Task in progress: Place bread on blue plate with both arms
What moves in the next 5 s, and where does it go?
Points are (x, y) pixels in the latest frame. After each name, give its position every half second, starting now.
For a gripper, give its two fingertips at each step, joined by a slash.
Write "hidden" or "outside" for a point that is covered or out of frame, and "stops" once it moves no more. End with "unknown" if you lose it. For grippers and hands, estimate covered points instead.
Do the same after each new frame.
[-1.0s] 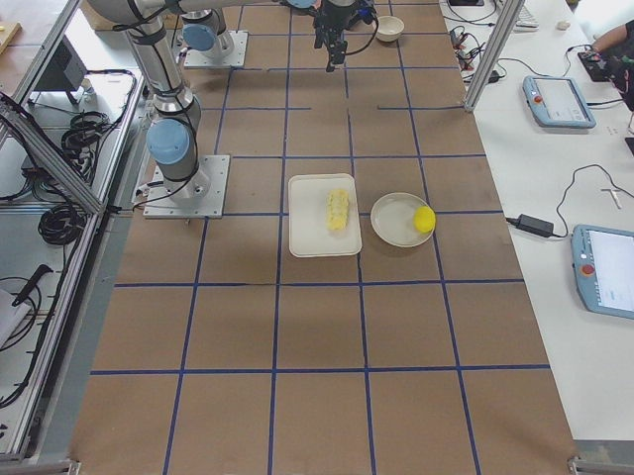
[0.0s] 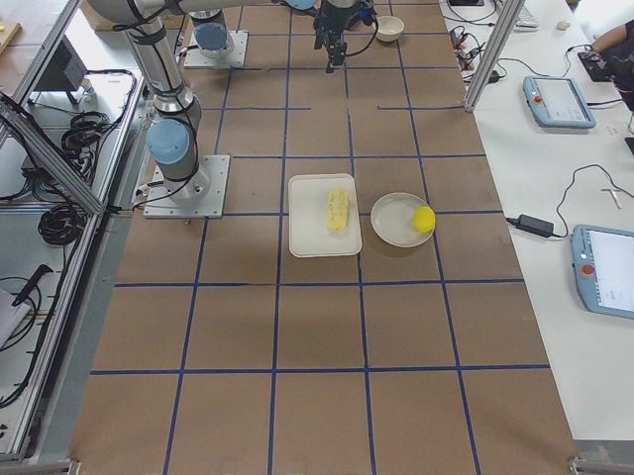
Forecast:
yellow bread: (338, 209) (338, 209) (338, 209) (338, 209) (338, 209) (338, 209) (338, 209) (339, 208) (339, 203) (329, 162) (318, 136)
left gripper: (329, 72)/(340, 64) (338, 102)/(350, 94) (348, 132)/(360, 124) (344, 160)/(362, 160) (336, 186)/(363, 196) (332, 191)/(356, 201) (328, 194)/(350, 203) (335, 194)/(349, 200) (340, 190)/(348, 193) (334, 149)/(341, 150) (326, 124)/(332, 124)

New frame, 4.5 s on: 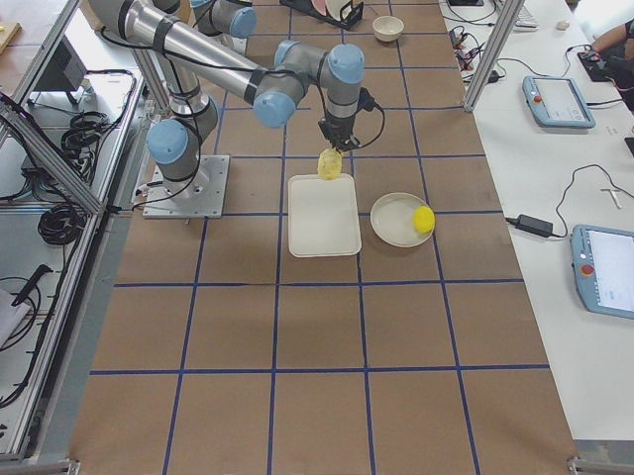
yellow bread: (330, 163) (319, 137) (307, 112) (300, 94) (302, 97) (305, 100) (318, 99) (339, 95) (351, 95) (351, 100) (352, 101)
left gripper: (335, 149)/(342, 151) (326, 125)/(333, 125) (317, 101)/(324, 99) (312, 85)/(318, 81) (314, 88)/(320, 84) (317, 92)/(323, 88) (329, 91)/(335, 89) (348, 87)/(354, 88) (360, 87)/(366, 90) (360, 91)/(366, 95) (359, 92)/(367, 99)

